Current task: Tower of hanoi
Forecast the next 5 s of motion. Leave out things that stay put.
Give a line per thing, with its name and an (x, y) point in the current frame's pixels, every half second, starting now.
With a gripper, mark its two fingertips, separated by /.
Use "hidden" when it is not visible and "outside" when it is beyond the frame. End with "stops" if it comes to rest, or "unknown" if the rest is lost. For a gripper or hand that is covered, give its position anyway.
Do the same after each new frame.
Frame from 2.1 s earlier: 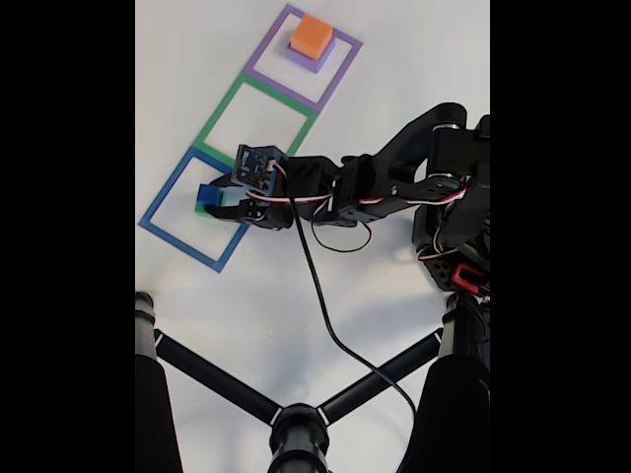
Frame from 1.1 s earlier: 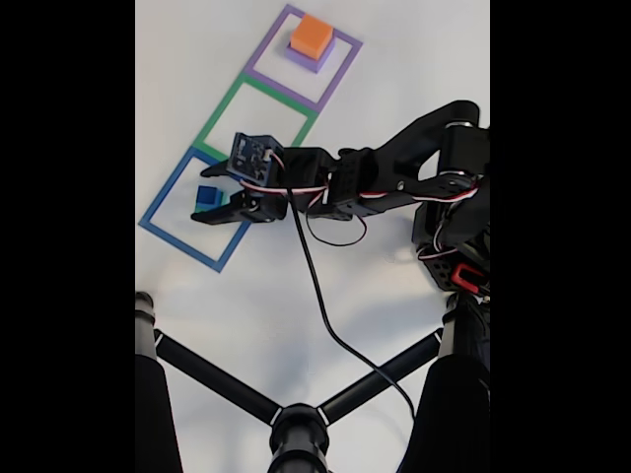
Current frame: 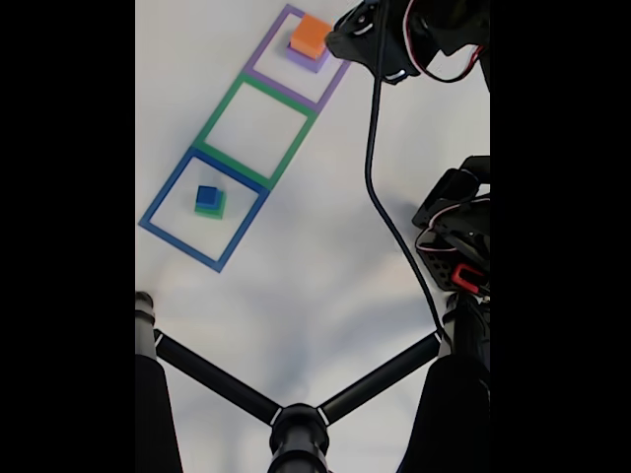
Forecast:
black robot gripper: (326, 39)/(336, 27) (365, 23)/(385, 2) (327, 35)/(375, 0) (312, 39)/(362, 6) (296, 42)/(349, 13) (293, 47)/(345, 17) (289, 52)/(340, 21) (286, 56)/(336, 25) (285, 51)/(331, 23) (286, 46)/(326, 22) (289, 41)/(322, 23)

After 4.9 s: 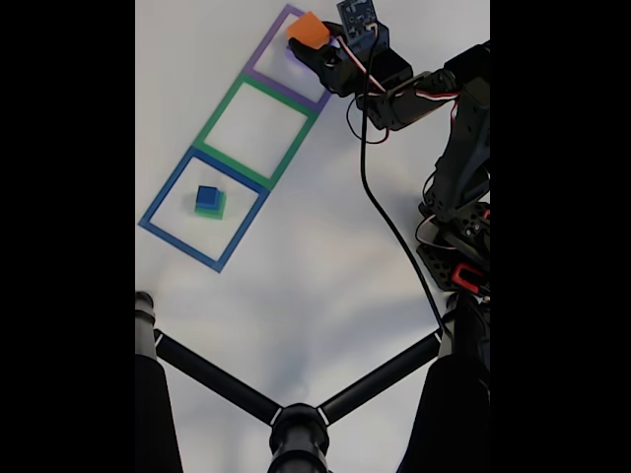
orange block: (309, 33) (306, 33) (297, 21) (311, 34) (315, 57) (287, 85) (266, 105) (262, 111) (266, 118) (268, 122) (268, 124)
black robot gripper: (290, 40)/(322, 23) (287, 43)/(319, 24) (279, 33)/(310, 8) (295, 49)/(321, 20) (300, 78)/(331, 46) (274, 103)/(301, 70) (252, 121)/(279, 87) (248, 128)/(273, 94) (252, 134)/(276, 101) (254, 137)/(277, 106) (249, 132)/(273, 100)

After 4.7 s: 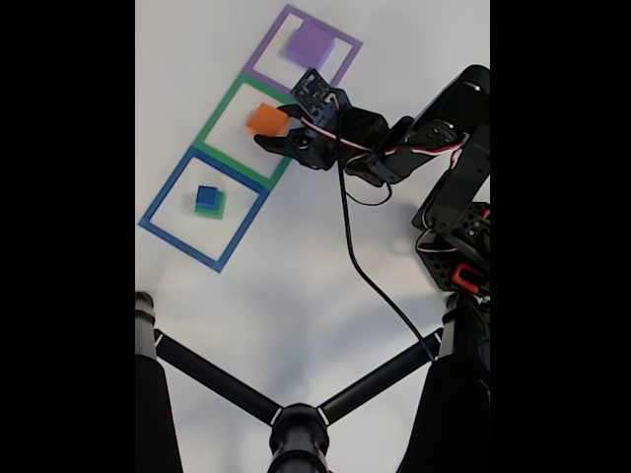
black robot gripper: (254, 138)/(277, 107) (246, 129)/(271, 95) (255, 100)/(274, 74) (298, 75)/(307, 61) (319, 85)/(326, 68) (317, 131)/(328, 103) (272, 183)/(289, 134) (240, 204)/(255, 151) (220, 217)/(232, 165) (208, 227)/(217, 174) (196, 232)/(205, 179)

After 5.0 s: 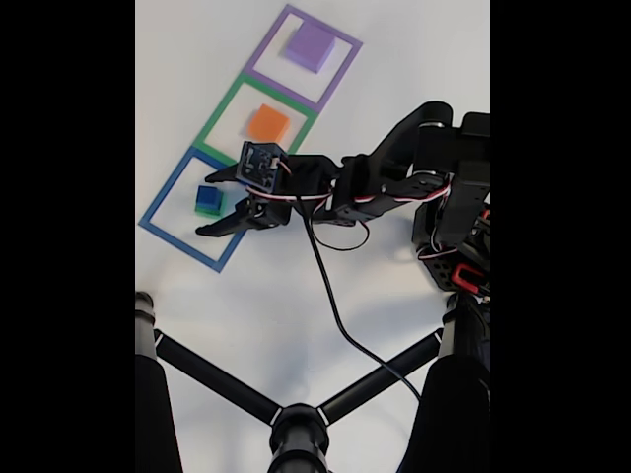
small blue cube: (208, 197) (208, 197) (208, 196) (198, 190) (186, 177) (247, 113) (333, 73) (351, 46) (341, 36) (329, 31) (319, 32)
black robot gripper: (196, 232)/(205, 179) (196, 222)/(204, 181) (196, 212)/(203, 183) (186, 203)/(194, 177) (175, 190)/(185, 163) (239, 131)/(252, 102) (319, 93)/(338, 62) (337, 60)/(359, 38) (326, 45)/(350, 29) (313, 36)/(339, 22) (305, 36)/(330, 22)

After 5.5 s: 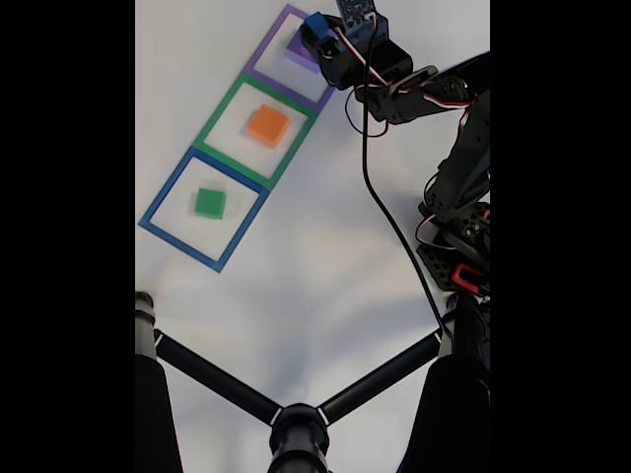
small blue cube: (317, 26) (314, 31) (311, 36) stops
black robot gripper: (302, 30)/(326, 16) (294, 37)/(323, 20) (286, 44)/(319, 25) (299, 40)/(322, 23) (317, 33)/(327, 20) (344, 74)/(352, 60) (321, 131)/(332, 106) (273, 184)/(286, 137) (233, 218)/(247, 156) (221, 229)/(232, 166) (213, 234)/(223, 173)

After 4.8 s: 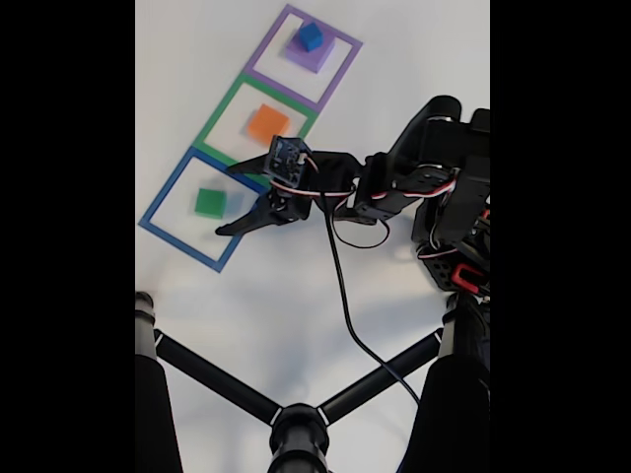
green block: (210, 204) (210, 204) (210, 204) (209, 206) (207, 201) (206, 182) (236, 134) (305, 79) (322, 69) (299, 84) (282, 101)
black robot gripper: (216, 232)/(227, 169) (209, 238)/(217, 178) (205, 244)/(211, 185) (201, 235)/(208, 189) (199, 217)/(206, 186) (198, 199)/(208, 168) (229, 154)/(244, 119) (294, 102)/(314, 69) (310, 87)/(331, 57) (284, 98)/(310, 71) (268, 113)/(291, 88)

